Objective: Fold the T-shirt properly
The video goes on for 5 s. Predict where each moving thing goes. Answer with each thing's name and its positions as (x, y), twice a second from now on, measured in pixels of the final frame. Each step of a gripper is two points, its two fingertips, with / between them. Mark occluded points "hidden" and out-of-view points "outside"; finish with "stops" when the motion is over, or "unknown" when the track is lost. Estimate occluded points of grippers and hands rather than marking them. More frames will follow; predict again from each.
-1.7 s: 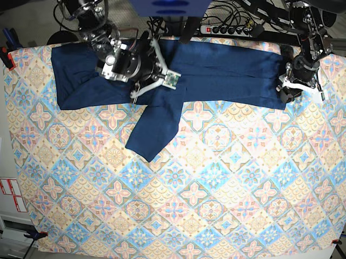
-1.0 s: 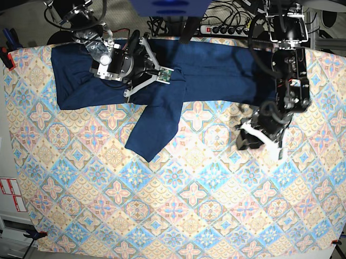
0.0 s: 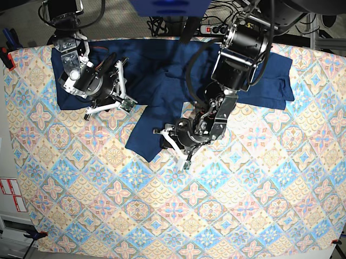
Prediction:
navy blue T-shirt: (168, 81) (169, 80) (171, 80) (171, 78) (170, 74) stops
robot's left gripper: (169, 144)/(158, 142) (164, 140)/(154, 136) (161, 127)/(161, 127) (205, 125)/(204, 125) (247, 101)/(247, 101) (273, 91)/(272, 91) (292, 80)/(278, 81) (304, 84)/(288, 87) (298, 81)/(282, 83) (290, 79)/(275, 79) (278, 77)/(262, 77)
robot's right gripper: (119, 91)/(115, 97) (115, 98)/(110, 103) (100, 105)/(95, 110) stops

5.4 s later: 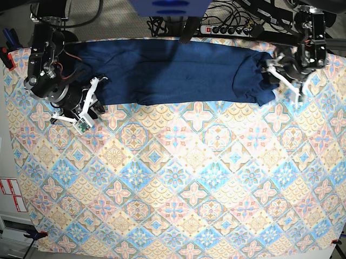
navy blue T-shirt: (164, 73) (165, 73) (164, 73) (165, 73) (167, 73) (182, 75) (171, 75) (162, 75) (156, 75) stops
robot's left gripper: (281, 77)/(265, 78) (283, 79)/(267, 80) (274, 80)/(259, 80) (256, 81)/(251, 81) (274, 84)/(272, 84) (303, 96)/(302, 96) (254, 92)/(252, 91) (210, 84)/(208, 84) (180, 90)/(179, 89) (184, 90)/(174, 86) (224, 77)/(213, 74)
robot's right gripper: (101, 105)/(95, 110) (101, 105)/(95, 110) (102, 106)/(96, 110) (101, 105)/(95, 110) (101, 106)/(95, 110) (101, 106)/(95, 110) (101, 106)/(95, 110) (101, 106)/(95, 110) (90, 109)/(84, 113) (83, 111)/(77, 115) (83, 115)/(77, 119)

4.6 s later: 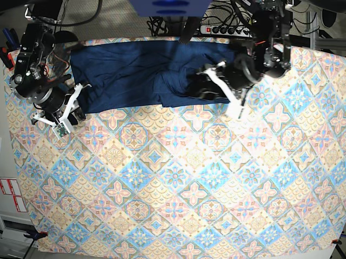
robot's left gripper: (199, 91)/(189, 88) (215, 73)/(205, 71) (176, 60)/(167, 54) (227, 74)/(217, 72) (187, 58)/(178, 55) (199, 67)/(190, 62) (238, 71)/(228, 69) (252, 65)/(241, 65) (234, 66)/(224, 65) (239, 73)/(229, 72) (266, 81)/(256, 83)
robot's right gripper: (82, 111)/(76, 115) (83, 115)/(77, 119) (82, 116)/(76, 119) (82, 115)/(76, 119) (82, 114)/(76, 117) (82, 114)/(76, 117) (82, 114)/(76, 118) (82, 114)/(76, 118) (82, 114)/(76, 117) (75, 109)/(69, 113) (71, 74)/(63, 78)

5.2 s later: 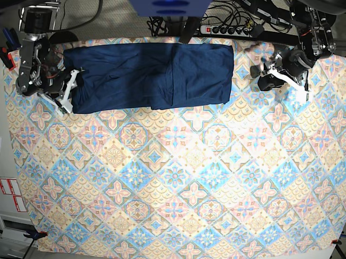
navy blue T-shirt: (148, 77) (148, 77) (149, 76) (150, 76) (150, 77) (149, 79) (148, 81) (162, 79) (175, 77) stops
robot's left gripper: (267, 83)/(257, 85) (267, 81)/(258, 82) (267, 81)/(258, 82) (266, 80)/(257, 82) (266, 74)/(257, 77) (264, 74)/(255, 76) (264, 74)/(255, 77) (264, 74)/(255, 77) (264, 74)/(255, 77) (261, 76)/(253, 79) (250, 79)/(241, 81)
robot's right gripper: (79, 76)/(71, 80) (82, 79)/(76, 81) (96, 74)/(89, 77) (95, 69)/(91, 71) (86, 77)/(84, 77) (72, 88)/(71, 88) (86, 96)/(85, 97) (133, 88)/(132, 89) (170, 78)/(169, 80) (177, 82)/(177, 84) (154, 98)/(150, 107)

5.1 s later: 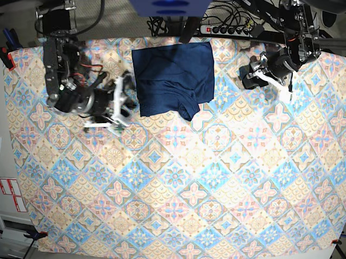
robot's left gripper: (250, 81)/(242, 83) (252, 80)/(242, 82) (252, 80)/(242, 82) (252, 84)/(243, 86) (191, 108)/(181, 102) (156, 90)/(147, 81) (152, 80)/(149, 74) (160, 78)/(159, 76) (177, 65)/(176, 63) (191, 53)/(190, 52) (212, 46)/(211, 45)
robot's right gripper: (131, 100)/(126, 107) (137, 75)/(133, 82) (135, 77)/(132, 82) (167, 72)/(166, 74) (109, 100)/(105, 105) (81, 101)/(76, 105) (81, 101)/(76, 105) (81, 97)/(76, 100) (81, 98)/(76, 101) (80, 96)/(76, 99) (88, 101)/(83, 104)

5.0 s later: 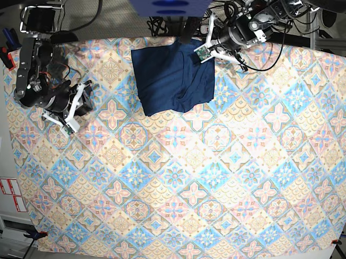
navy blue T-shirt: (174, 77) (174, 77) (174, 77) (174, 77) (178, 77) (179, 77) (179, 77) (179, 77) (176, 80) (170, 84) (167, 84)
robot's left gripper: (212, 46)/(211, 45) (207, 63)/(197, 55) (183, 79)/(168, 71) (180, 79)/(166, 72) (231, 73)/(216, 70) (200, 64)/(192, 63) (183, 47)/(183, 47) (191, 42)/(191, 42) (198, 47)/(198, 47) (182, 43)/(182, 43) (194, 64)/(194, 64)
robot's right gripper: (88, 101)/(83, 104) (89, 100)/(84, 103) (88, 106)/(83, 109) (88, 105)/(83, 108) (88, 105)/(83, 108) (112, 99)/(107, 104) (142, 108)/(142, 108) (166, 104)/(166, 105) (149, 105)/(149, 105) (130, 115)/(130, 115) (123, 100)/(123, 100)

